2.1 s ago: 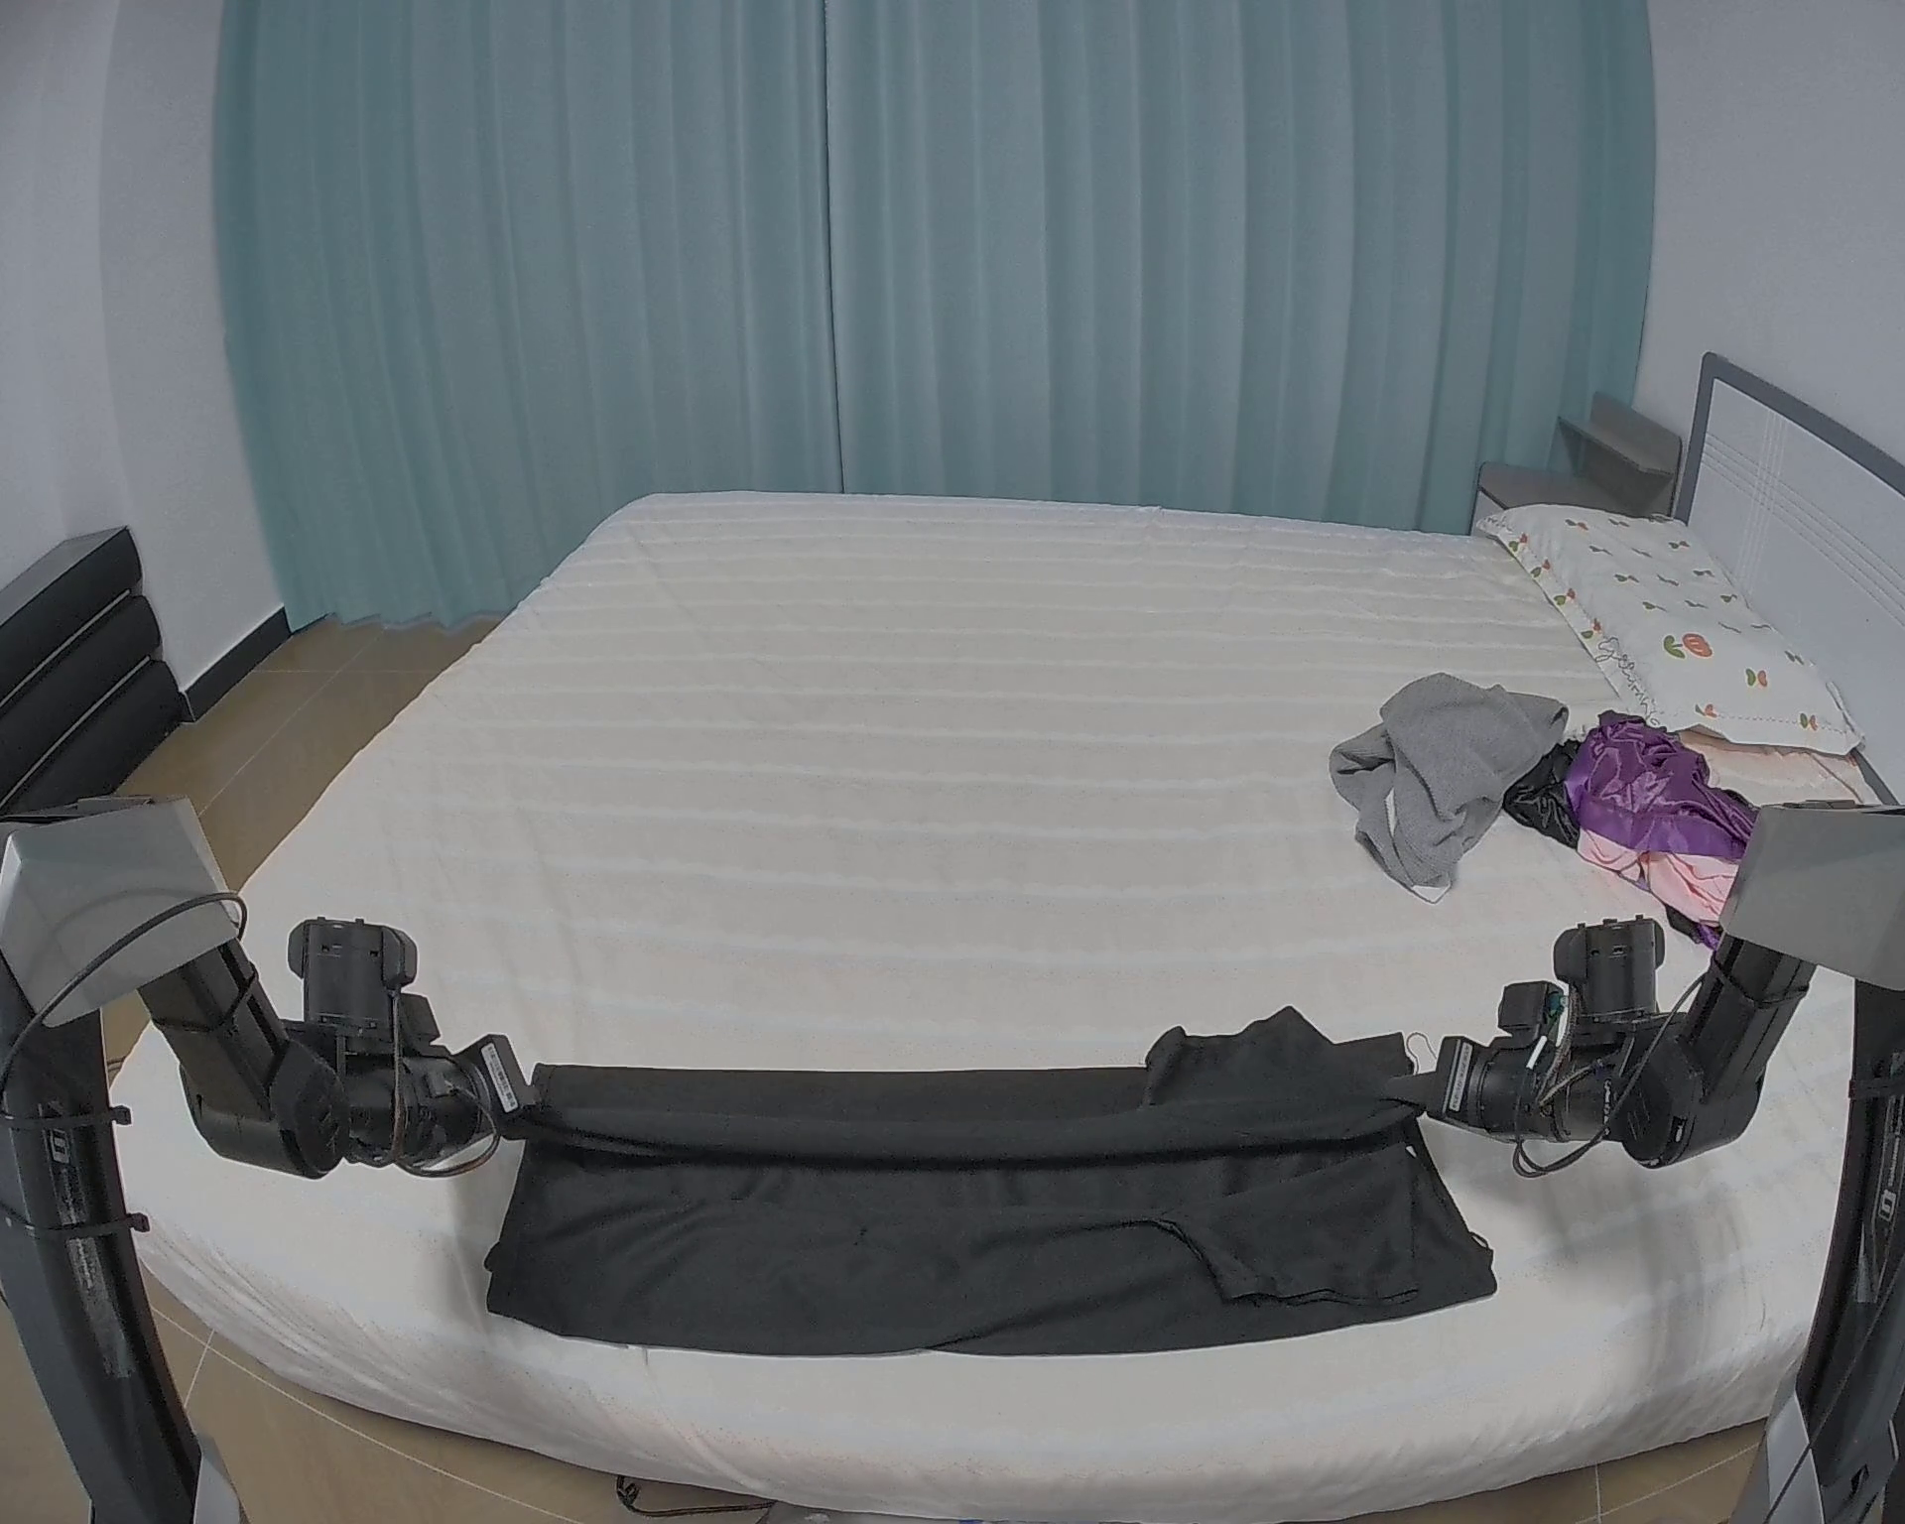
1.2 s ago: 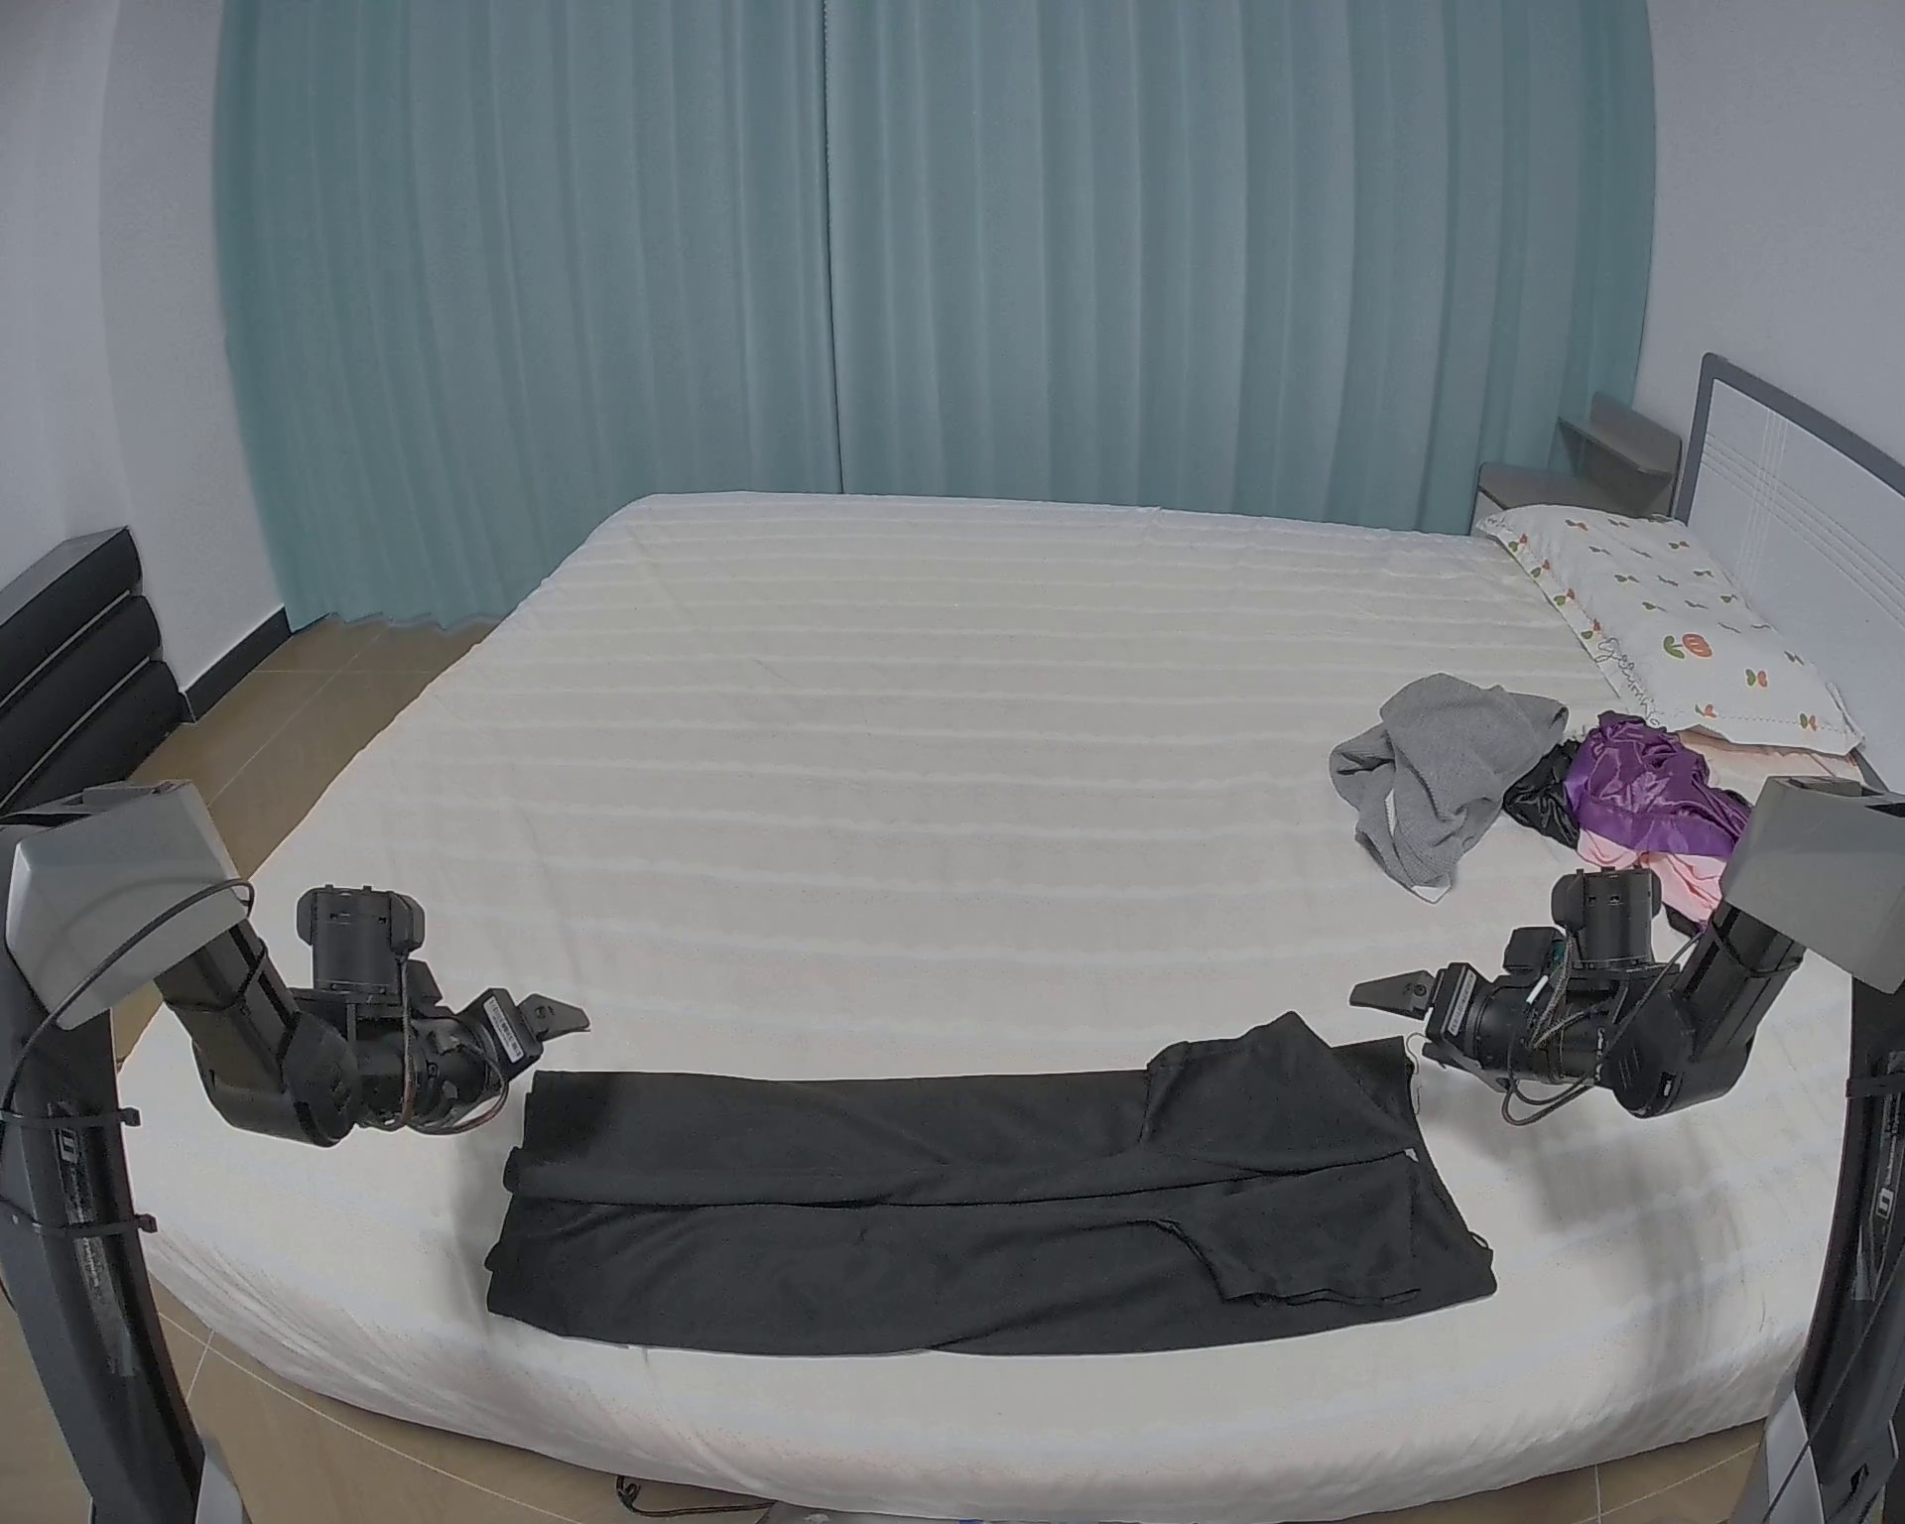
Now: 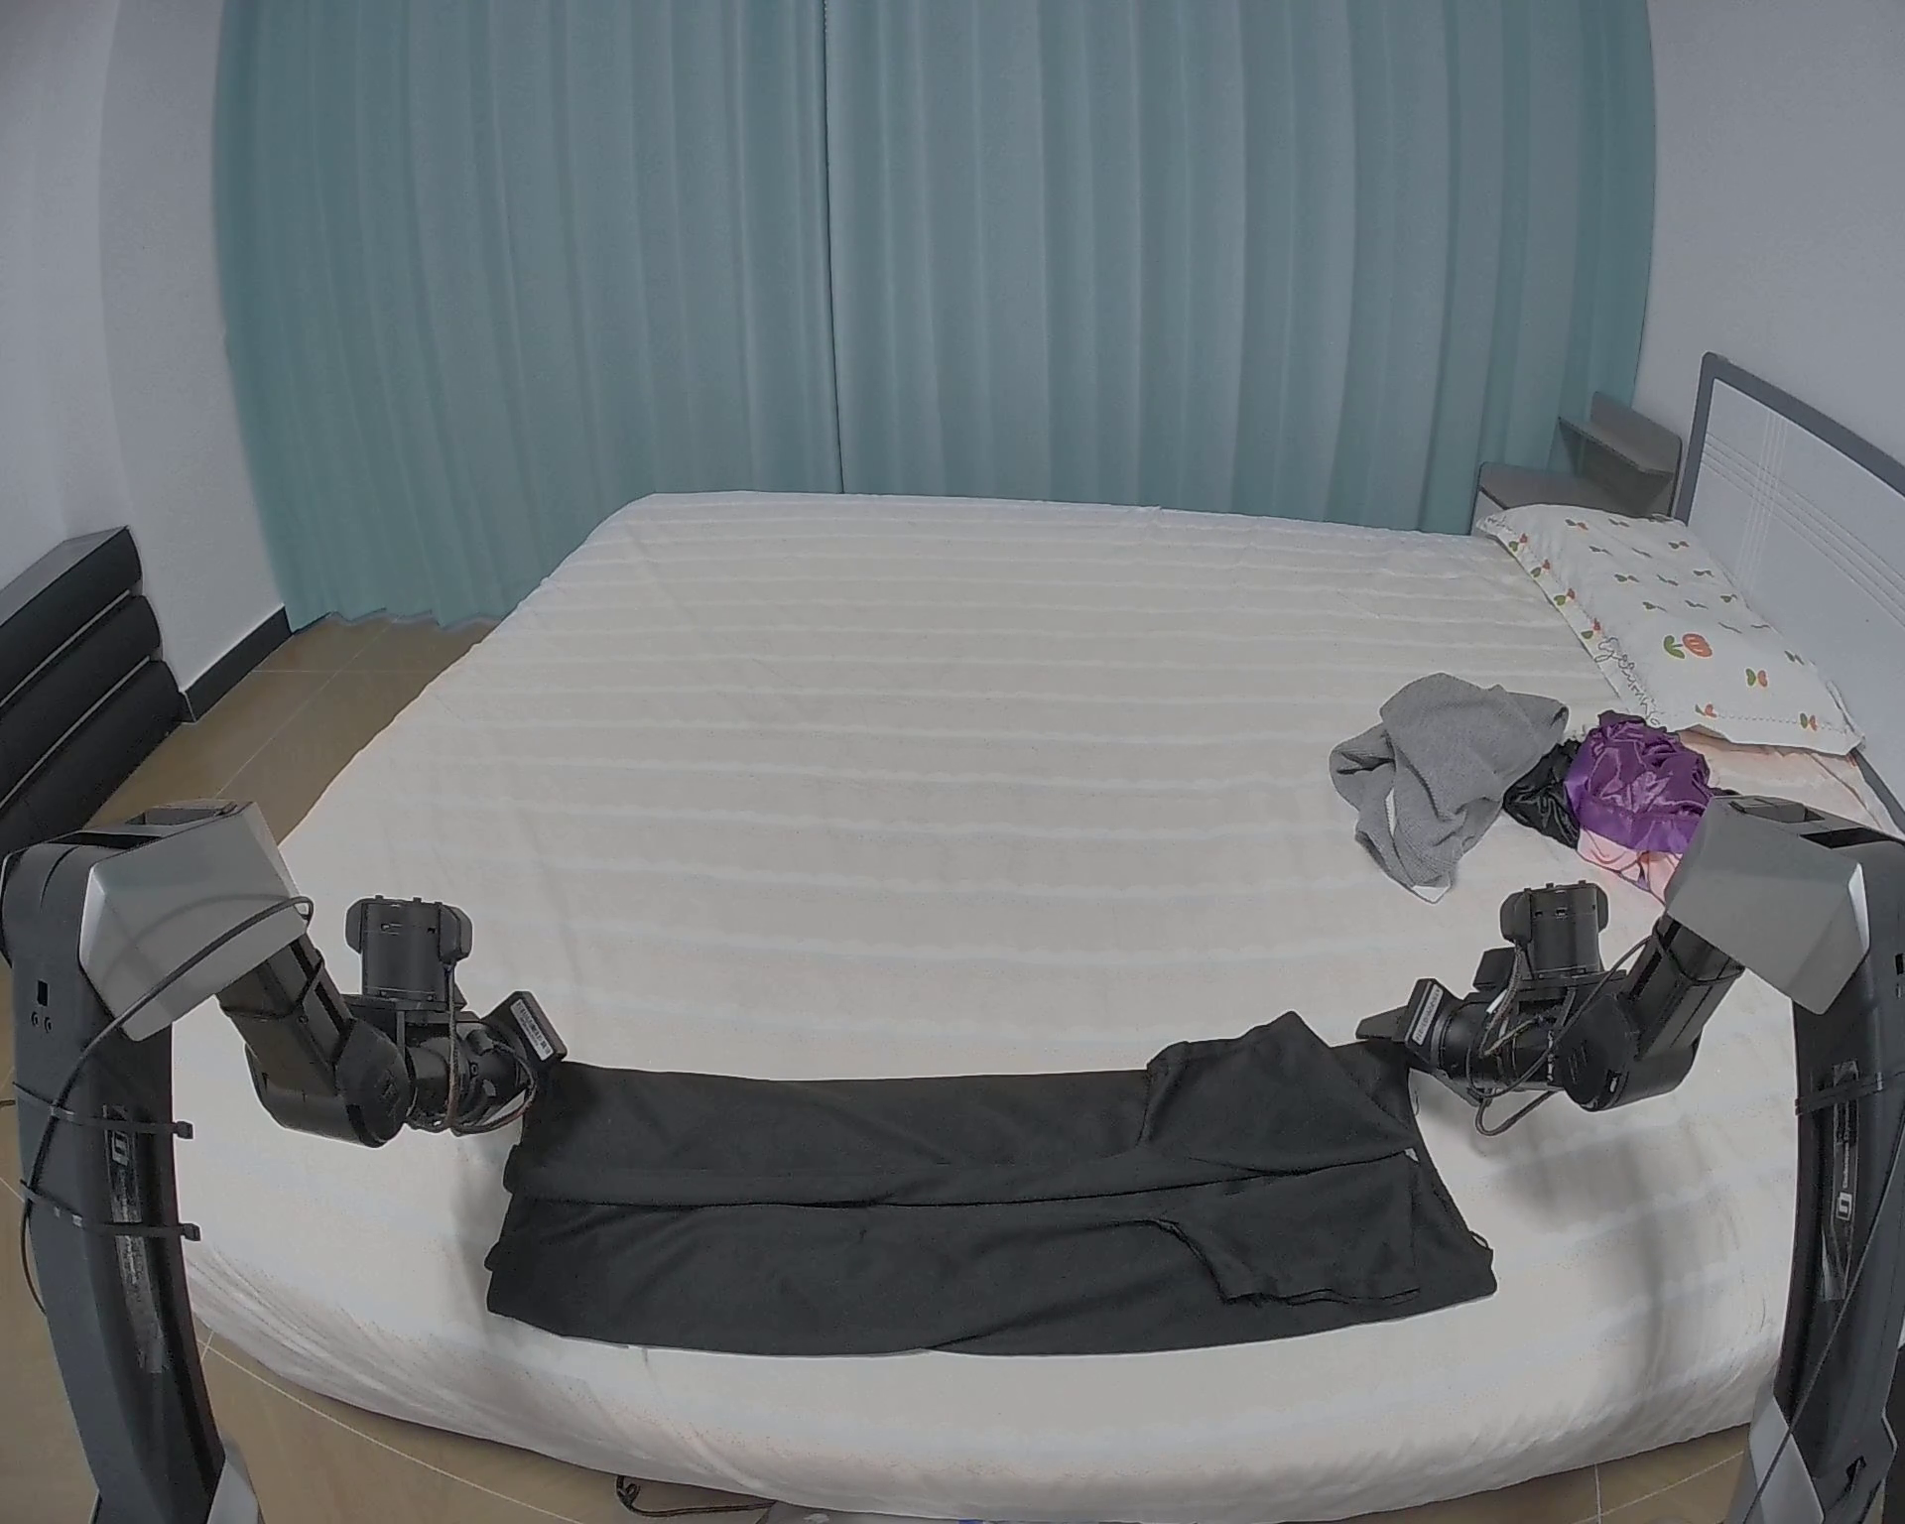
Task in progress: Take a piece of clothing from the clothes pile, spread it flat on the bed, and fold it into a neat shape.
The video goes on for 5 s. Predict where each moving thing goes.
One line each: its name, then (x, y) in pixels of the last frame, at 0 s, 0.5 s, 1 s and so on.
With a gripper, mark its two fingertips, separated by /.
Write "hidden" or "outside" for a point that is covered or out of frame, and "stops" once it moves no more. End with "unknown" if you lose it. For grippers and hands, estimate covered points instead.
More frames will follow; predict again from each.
black shirt: (994, 1203) (994, 1197) (994, 1194) (999, 1189) (1000, 1188) (1000, 1185) (1000, 1170) (998, 1158) stops
robot's left gripper: (548, 1061)/(552, 1057) (546, 1051)/(551, 1047) (554, 1032)/(558, 1028) (571, 1010)/(575, 1006) (530, 1072)/(606, 996) (522, 1130)/(595, 1038) (513, 1178)/(589, 1088) (505, 1218)/(596, 1141) (543, 1196)/(548, 1192) (522, 1207)/(532, 1200) (473, 1209)/(568, 1136)
robot's right gripper: (1361, 1033)/(1395, 1058) (1398, 1023)/(1404, 1027) (1406, 1022)/(1412, 1027) (1430, 1025)/(1436, 1031) (1401, 994)/(1468, 1066) (1422, 1043)/(1487, 1126) (1415, 1072)/(1480, 1152) (1416, 1087)/(1482, 1166) (1417, 1093)/(1483, 1172) (1416, 1097)/(1483, 1176) (1413, 1040)/(1479, 1121)

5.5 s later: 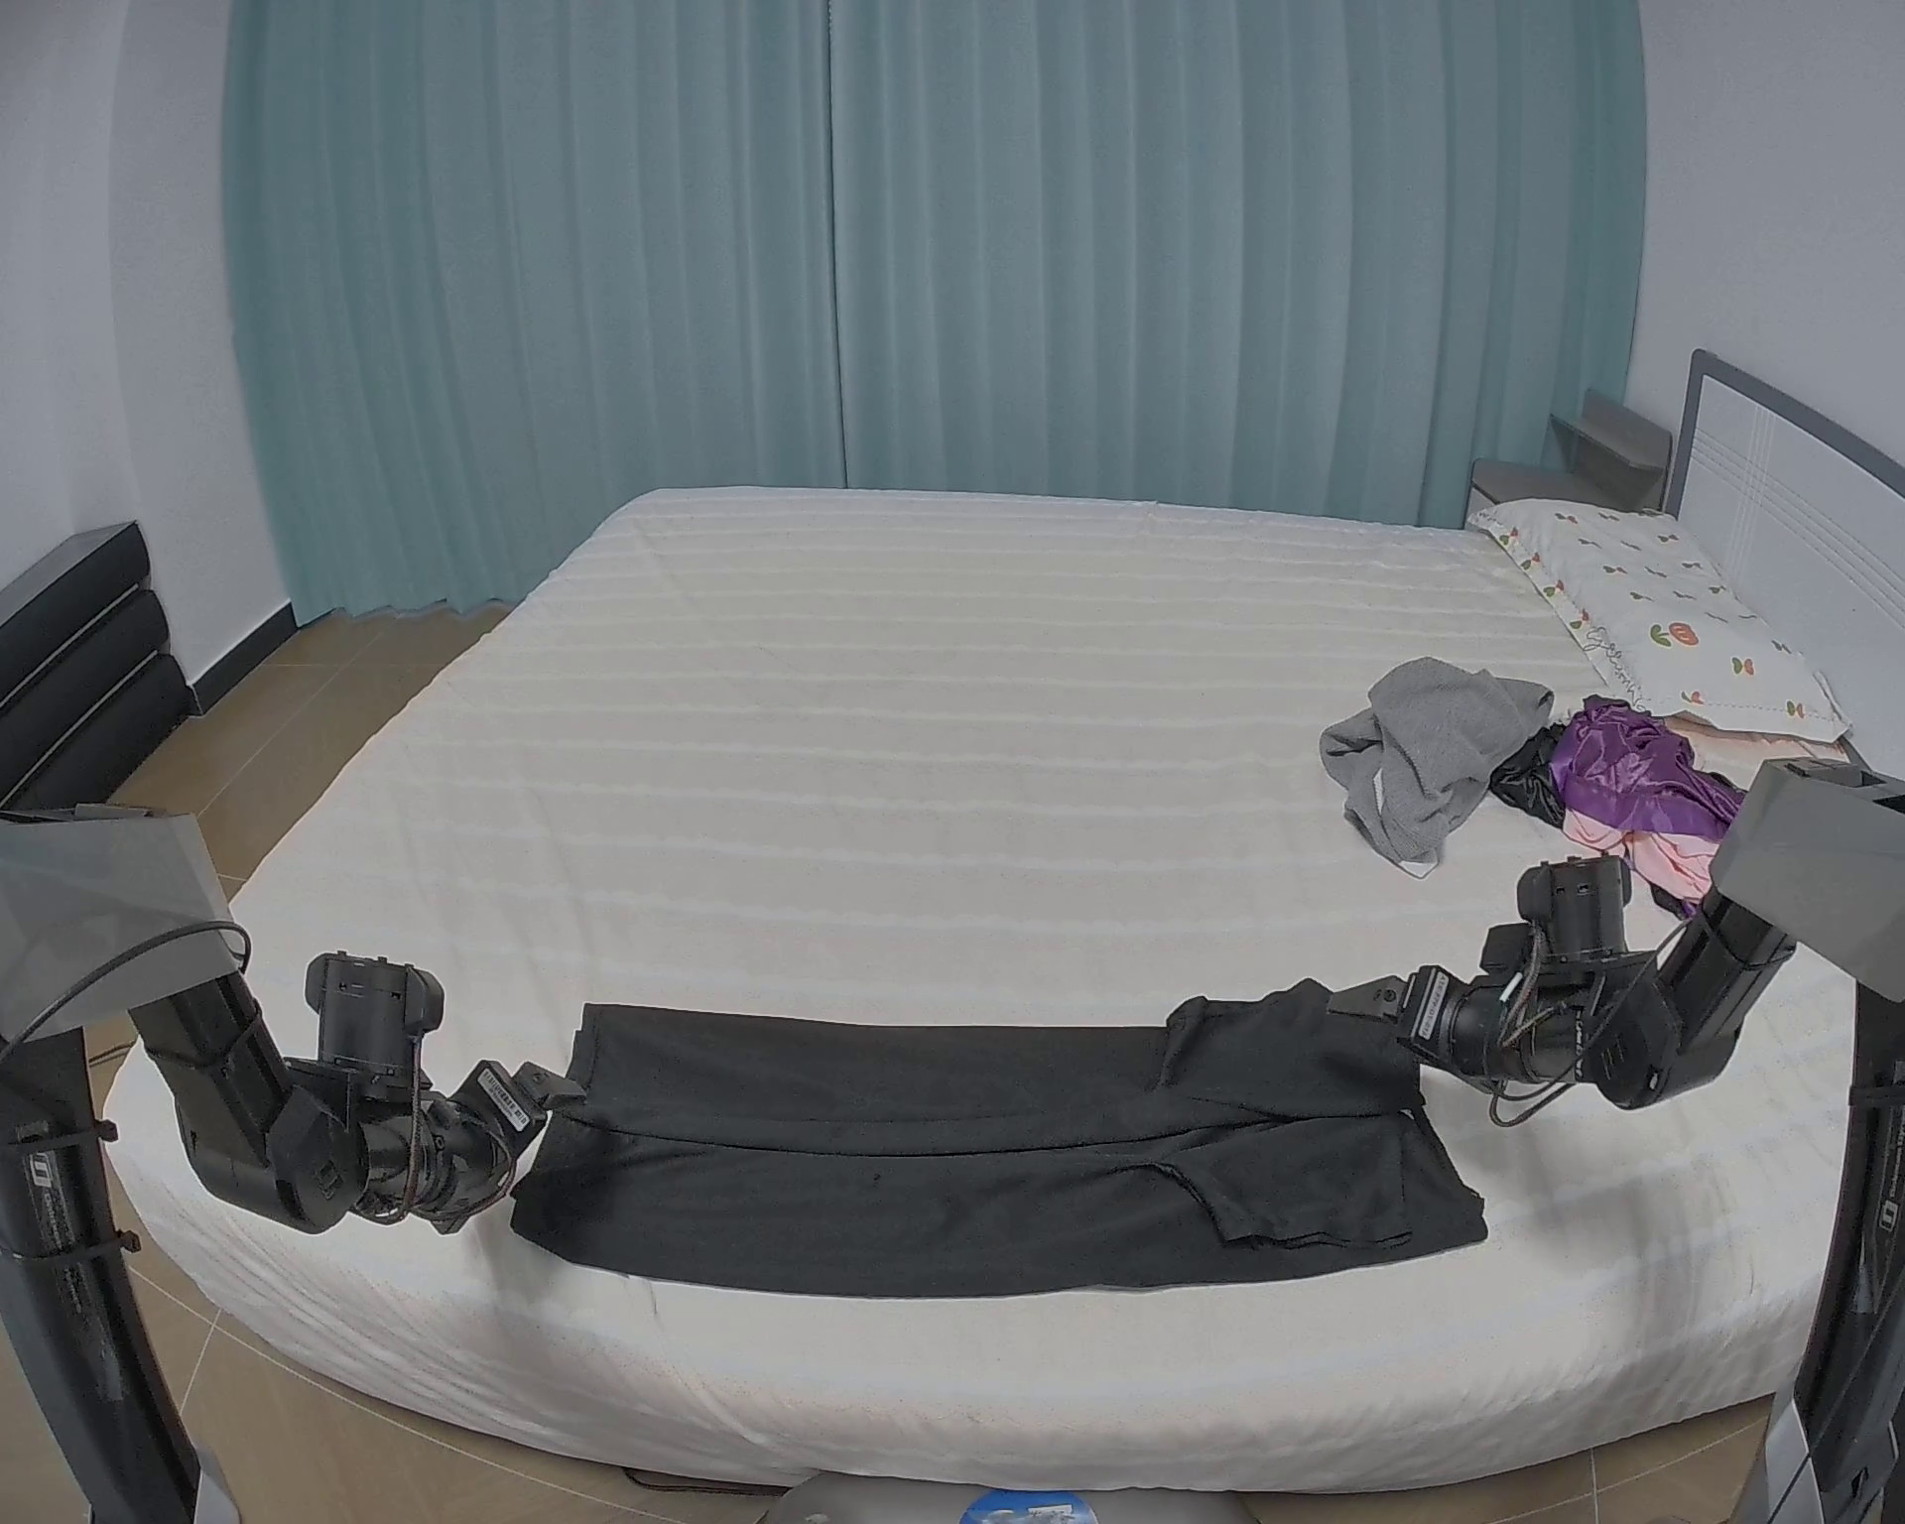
robot's left gripper: (502, 1190)/(580, 1099) (503, 1186)/(578, 1094) (503, 1185)/(579, 1094) (503, 1185)/(579, 1093) (501, 1170)/(576, 1077) (521, 1047)/(595, 955) (563, 1018)/(644, 947) (593, 998)/(598, 993) (575, 991)/(579, 986) (565, 1006)/(592, 981) (540, 1028)/(619, 957)
robot's right gripper: (1336, 1007)/(1419, 1056) (1332, 1052)/(1375, 1067) (1384, 1086)/(1389, 1087) (1396, 1113)/(1401, 1114) (1362, 1085)/(1438, 1116) (1373, 1040)/(1448, 1100) (1370, 1059)/(1443, 1123) (1376, 1072)/(1448, 1136) (1386, 1072)/(1456, 1137) (1397, 1007)/(1464, 1081) (1342, 980)/(1419, 1049)

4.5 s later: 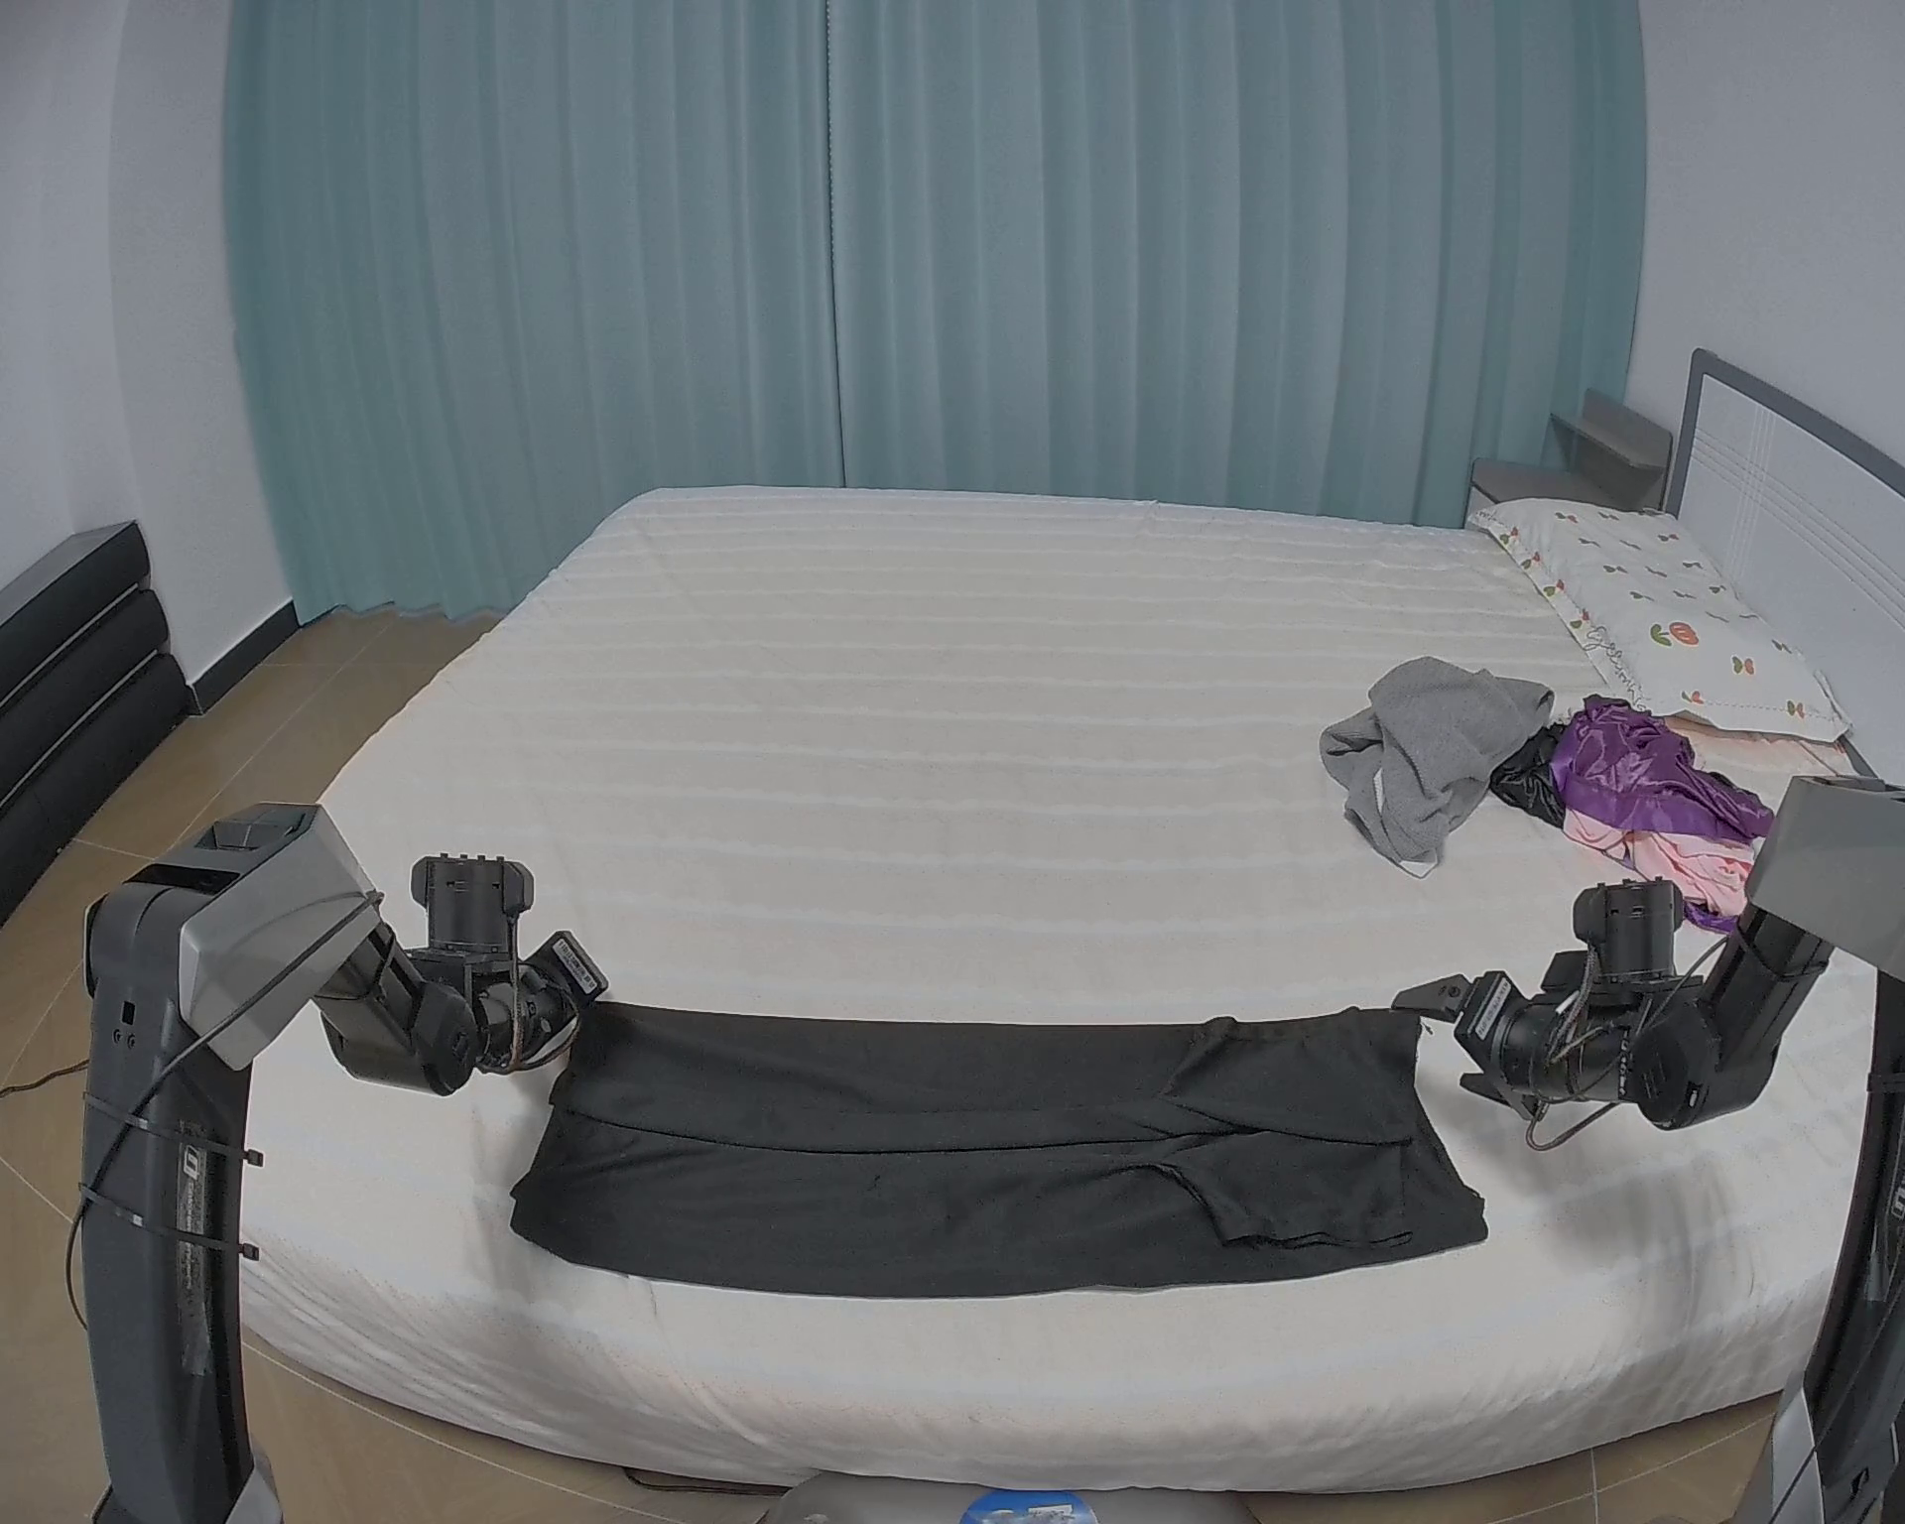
robot's right gripper: (1397, 1007)/(1464, 1081) (1342, 980)/(1419, 1049) (1366, 992)/(1406, 1025) (1390, 997)/(1396, 1002) (1334, 913)/(1422, 971) (1184, 971)/(1293, 994) (1167, 1022)/(1262, 1027) (1180, 1020)/(1186, 1020) (1132, 998)/(1232, 1007) (1244, 961)/(1345, 992) (1308, 1002)/(1322, 1008)

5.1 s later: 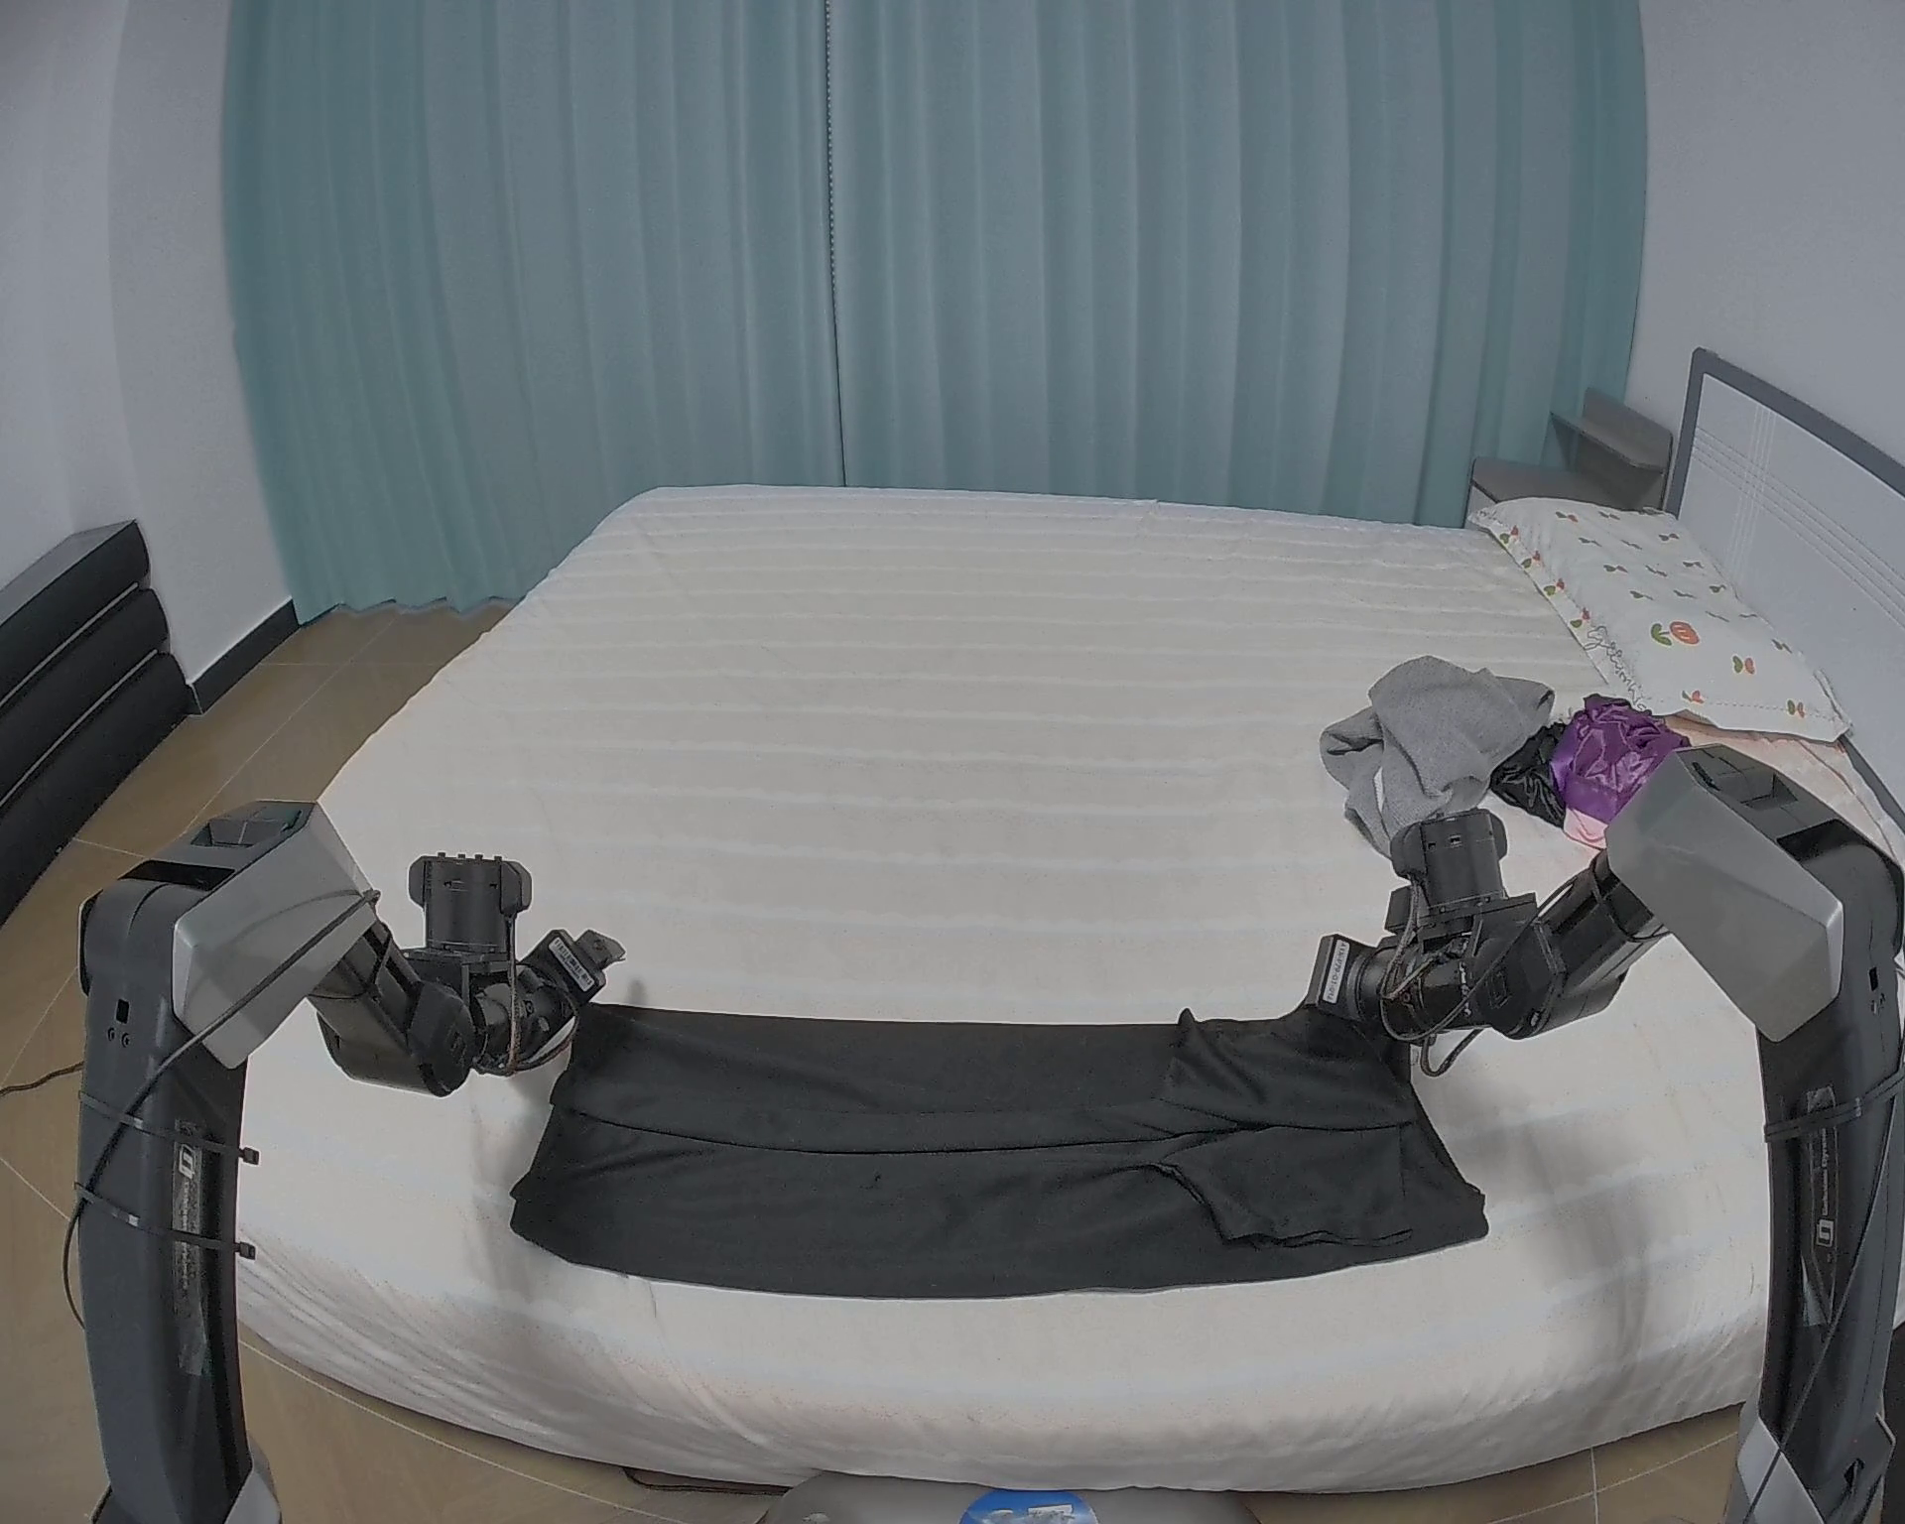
robot's left gripper: (538, 1031)/(614, 956) (537, 1030)/(613, 955) (533, 1049)/(611, 972) (525, 1069)/(610, 999) (533, 1096)/(628, 1045) (548, 1110)/(651, 1070) (551, 1123)/(657, 1088) (600, 1106)/(609, 1103) (596, 1098)/(604, 1095) (595, 1097)/(603, 1093) (602, 1050)/(610, 1046)
robot's right gripper: (1317, 1001)/(1322, 1003) (1318, 993)/(1338, 1000) (1310, 963)/(1402, 1018) (1396, 959)/(1461, 1048) (1397, 1031)/(1450, 1125) (1395, 1037)/(1447, 1129) stops

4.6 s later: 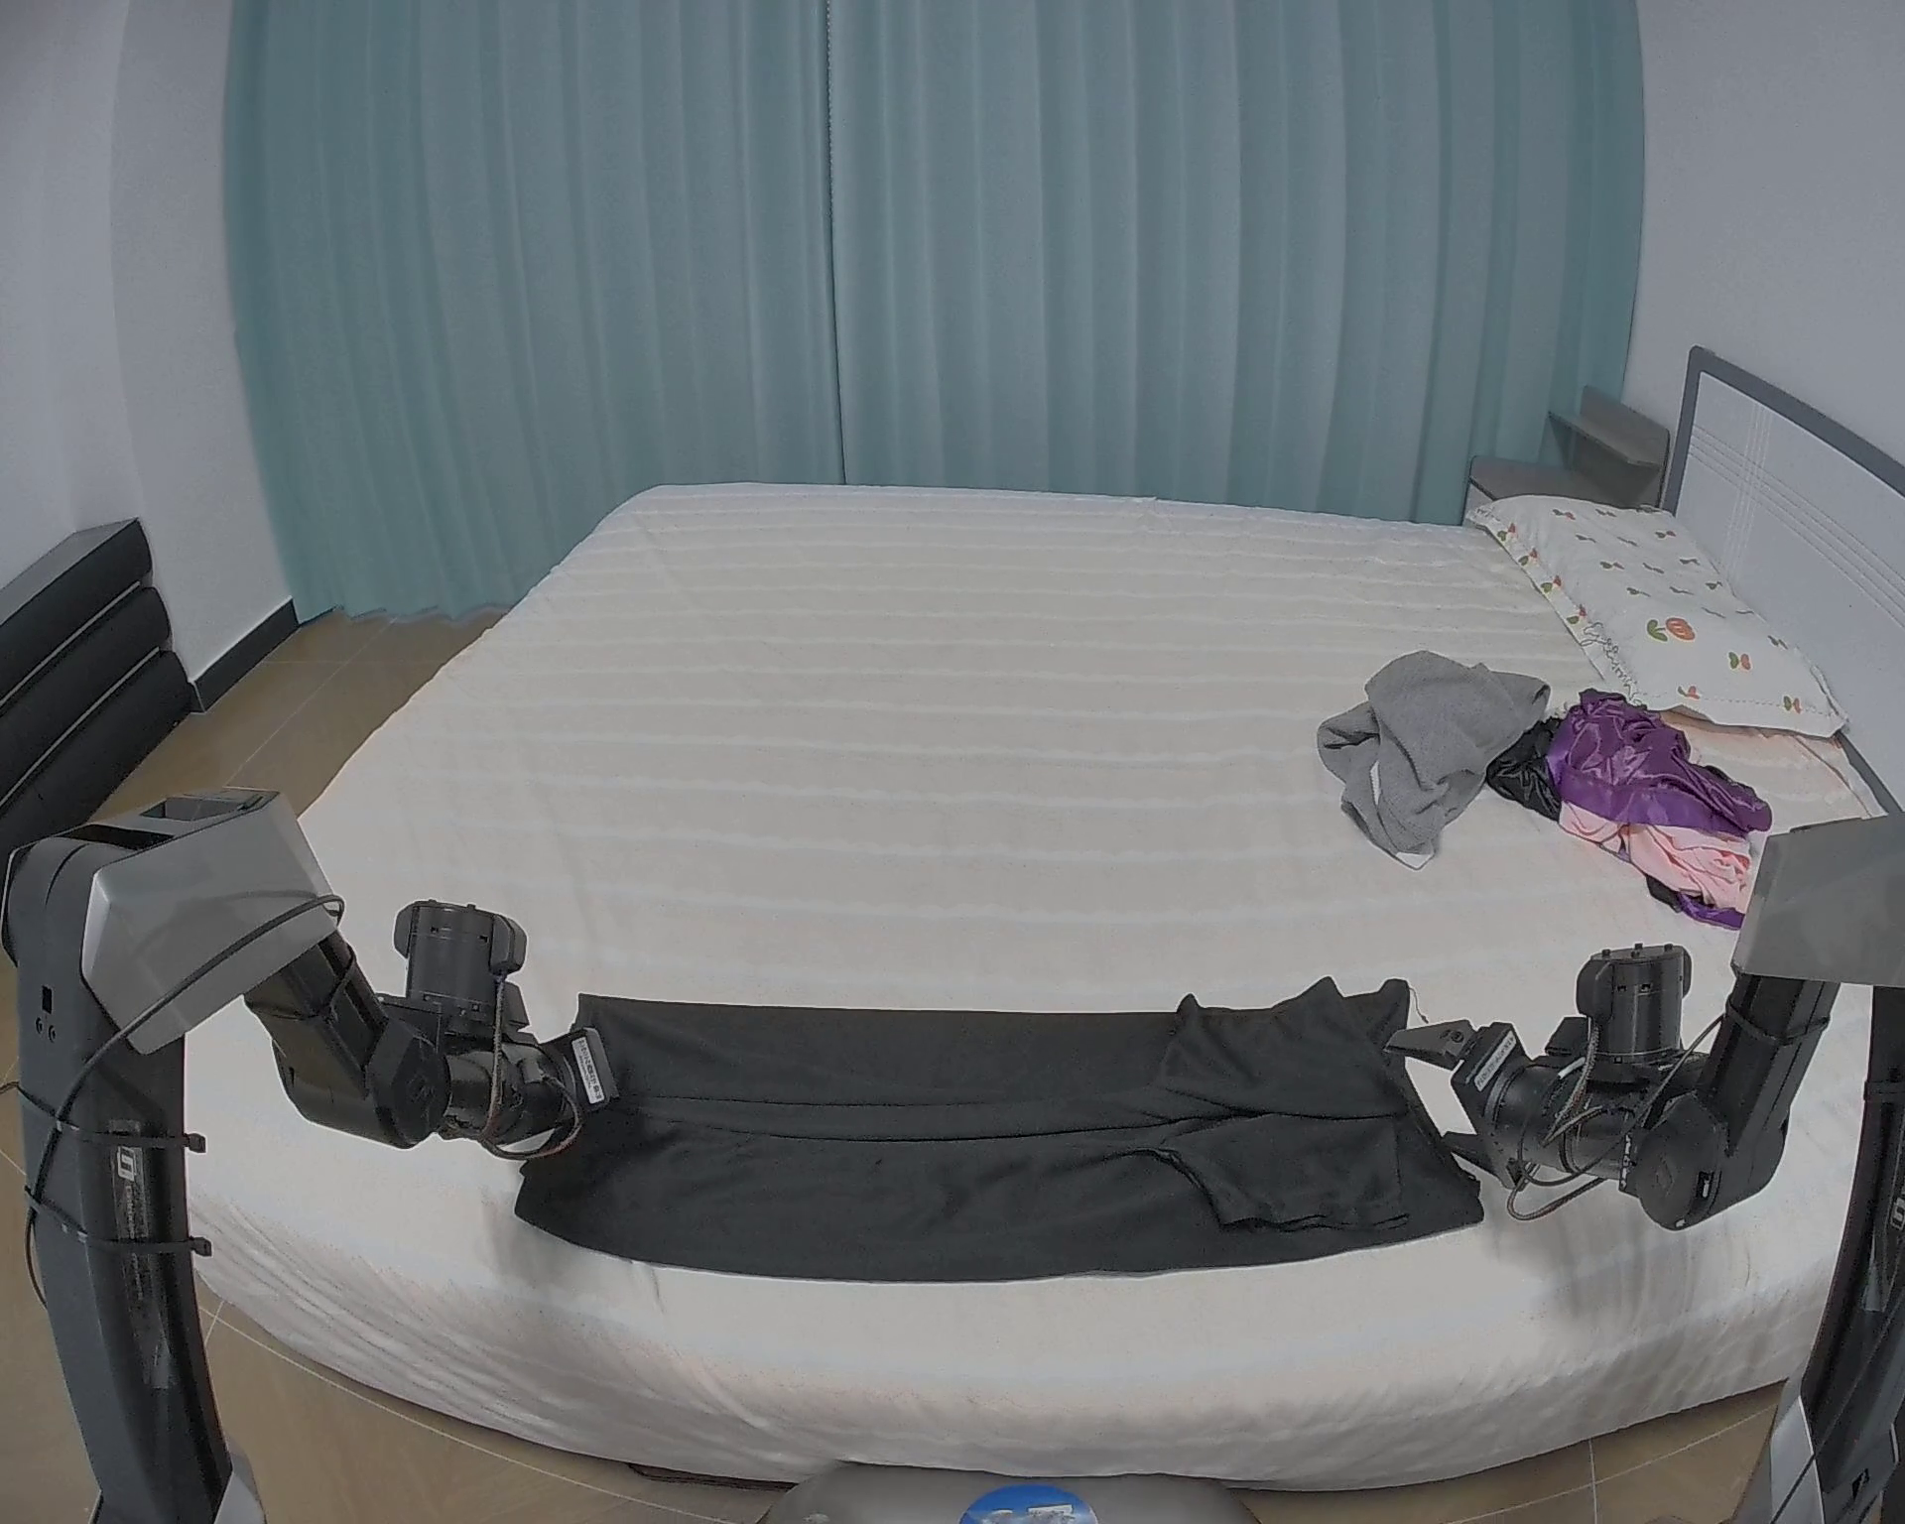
black shirt: (994, 1134) (980, 1124) (967, 1115) (942, 1108) (876, 1109) (810, 1110) (789, 1117) (768, 1124) (747, 1131) (796, 1135) (844, 1139)
robot's left gripper: (595, 1095)/(604, 1092) (605, 1047)/(613, 1043) (611, 1041)/(619, 1036) (639, 1009)/(647, 1004) (693, 1000)/(701, 995) (796, 982)/(806, 977) (862, 1019)/(872, 1015) (816, 1067)/(935, 1007) (740, 1032)/(845, 936) (647, 1057)/(715, 939) (639, 1079)/(703, 963)
robot's right gripper: (1394, 1046)/(1446, 1138) (1394, 1046)/(1446, 1138) (1393, 1046)/(1445, 1138) (1394, 1046)/(1446, 1138) (1393, 1046)/(1445, 1138) (1393, 1047)/(1445, 1138) (1392, 1050)/(1444, 1141) (1391, 1051)/(1444, 1142) (1390, 1052)/(1443, 1142) (1314, 1066)/(1385, 1145) (1147, 1113)/(1269, 1146)

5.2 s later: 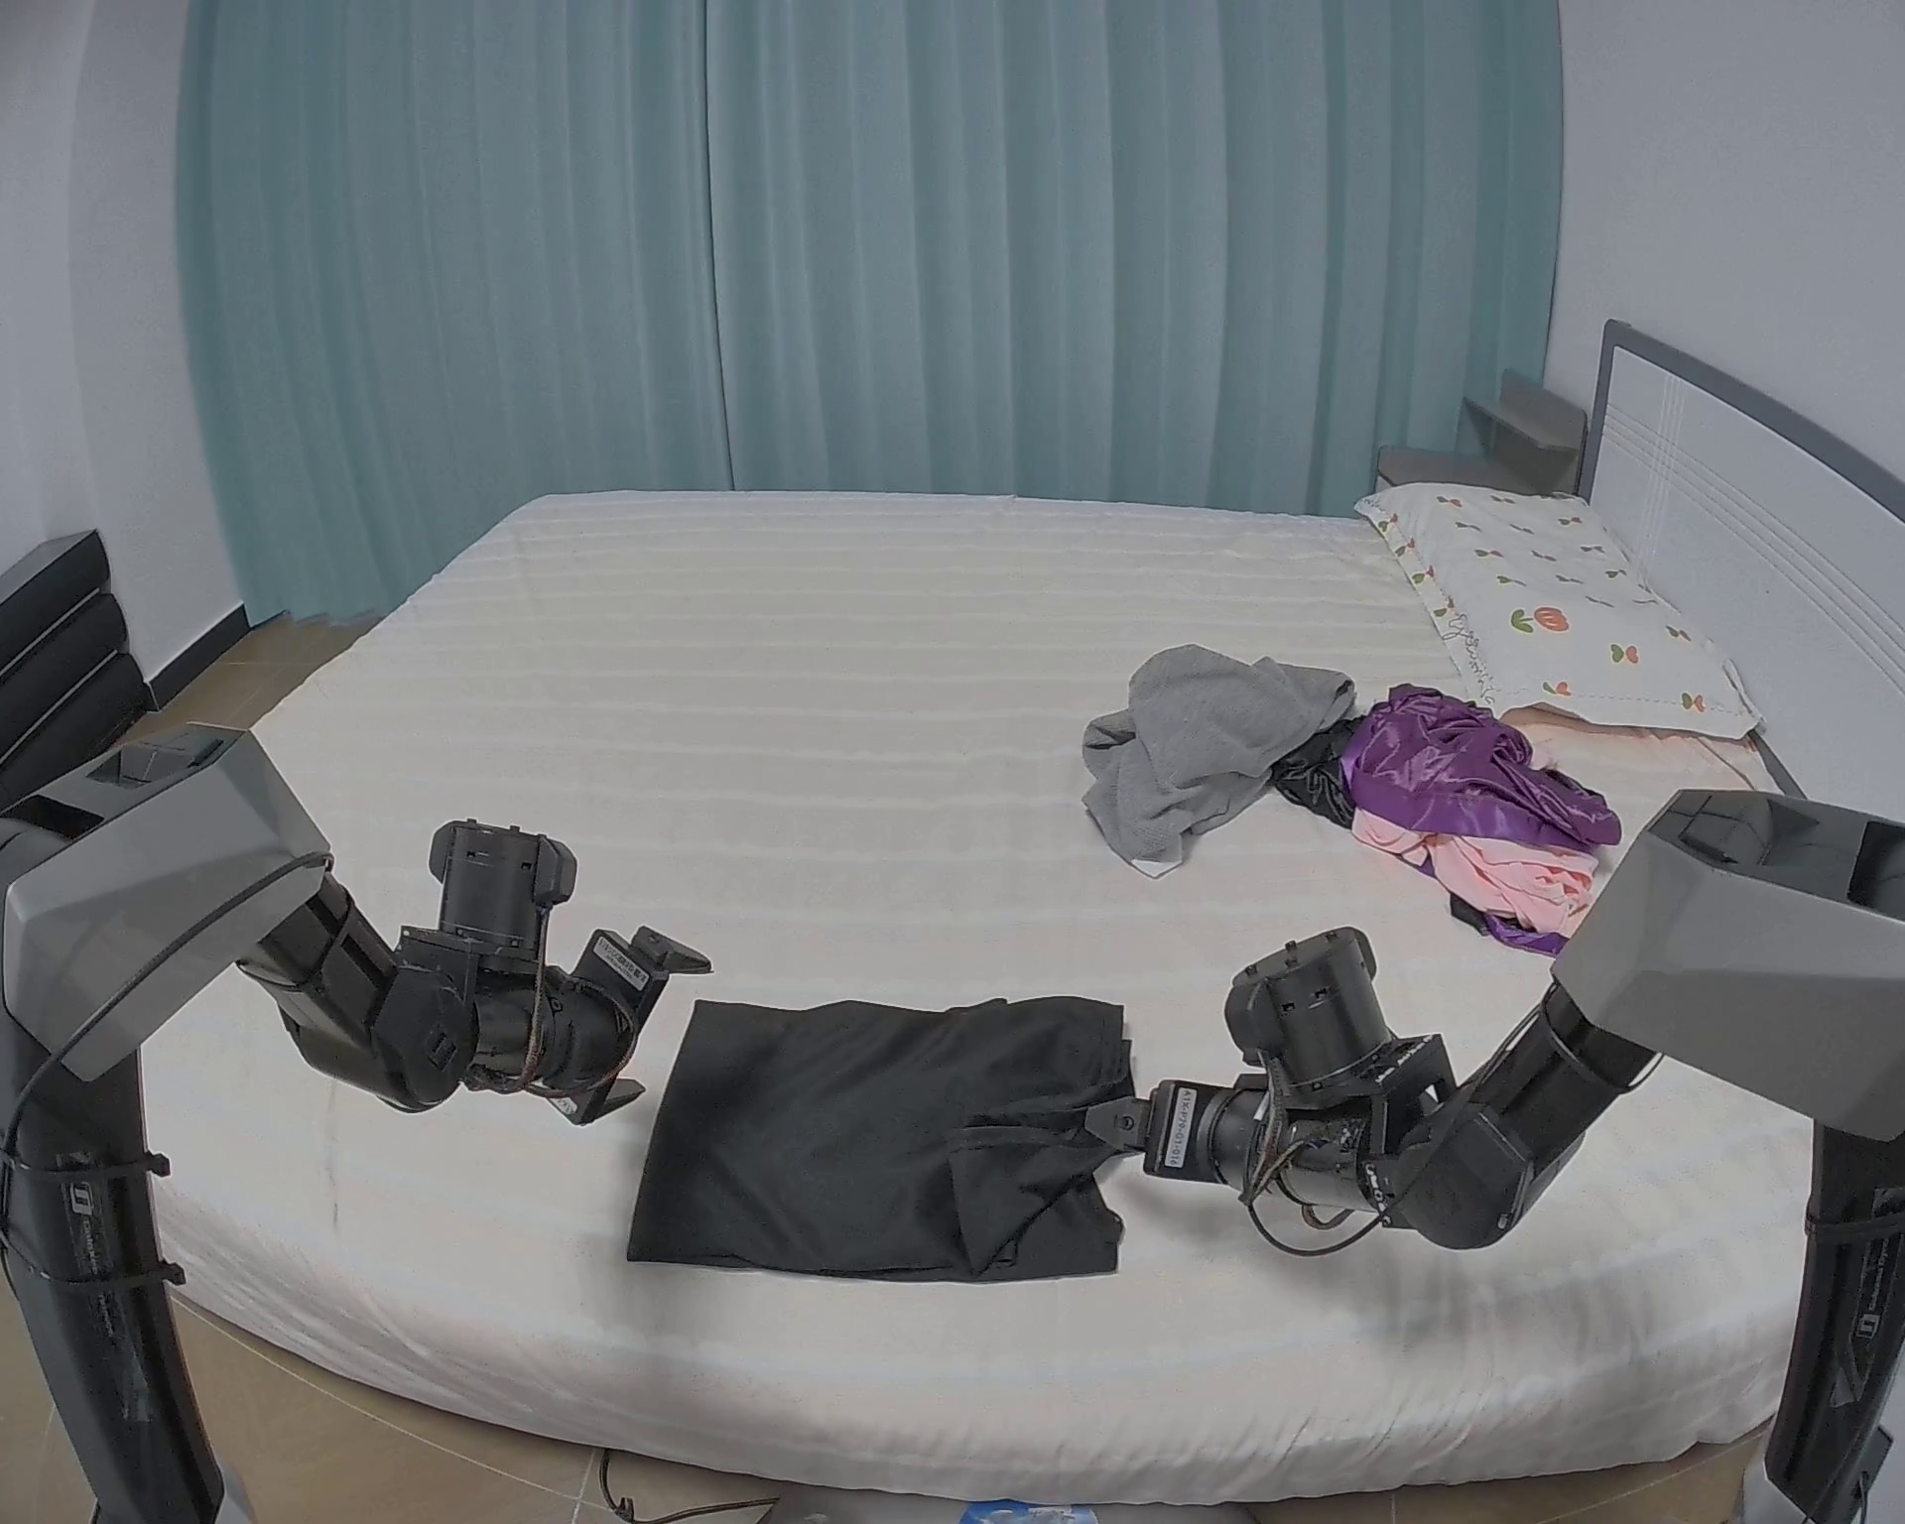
black shirt: (890, 1140) (1019, 1141) (1078, 1149) (1081, 1149) (1081, 1149) (1083, 1152) (1083, 1152) (1086, 1153) stops
robot's right gripper: (1102, 1117)/(1234, 1136) (1085, 1108)/(1222, 1110) (1171, 1133)/(1305, 1116) (1294, 1209)/(1425, 1188) (1306, 1196)/(1424, 1198) (1348, 1228)/(1358, 1228) (1355, 1231)/(1387, 1233) (1279, 1210)/(1358, 1222) (1343, 1239)/(1349, 1239) (1280, 1190)/(1379, 1205) (1248, 1018)/(1338, 1063)

